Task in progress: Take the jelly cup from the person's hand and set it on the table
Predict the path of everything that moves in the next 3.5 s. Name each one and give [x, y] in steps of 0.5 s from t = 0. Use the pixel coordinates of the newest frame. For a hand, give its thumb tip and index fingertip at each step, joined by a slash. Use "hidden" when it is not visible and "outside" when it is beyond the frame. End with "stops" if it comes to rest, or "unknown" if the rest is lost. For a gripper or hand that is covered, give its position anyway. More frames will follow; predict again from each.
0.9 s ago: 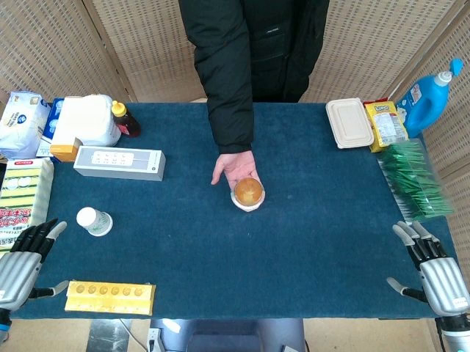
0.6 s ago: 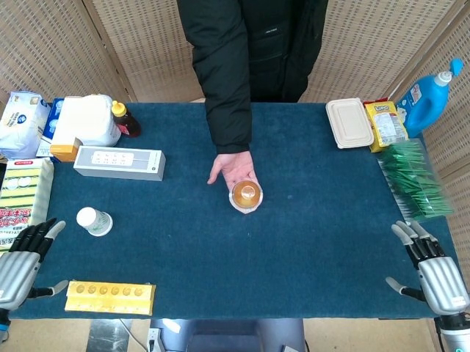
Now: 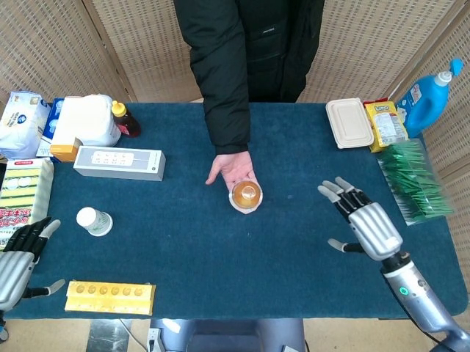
orange jelly cup: [245, 195] [246, 196] [245, 196] [250, 194] [284, 208] [288, 216] [283, 218] [283, 218]
person's hand: [206, 183]/[240, 208] [207, 183]/[241, 208] [205, 180]/[240, 206] [209, 179]/[243, 204] [205, 175]/[241, 199] [182, 166]/[218, 193] [174, 164]/[210, 191] [174, 163]/[209, 189]
left robot hand: [63, 281]/[59, 221] [60, 278]/[53, 218] [58, 275]/[50, 215] [57, 275]/[50, 215] [58, 278]/[52, 218] [55, 277]/[46, 216] [54, 276]/[45, 216] [56, 279]/[50, 219]
right robot hand: [330, 241]/[319, 188] [268, 229]/[245, 182] [250, 215]/[236, 178] [251, 209]/[239, 174] [287, 225]/[276, 190] [287, 229]/[278, 199] [297, 232]/[283, 190] [360, 258]/[357, 208]

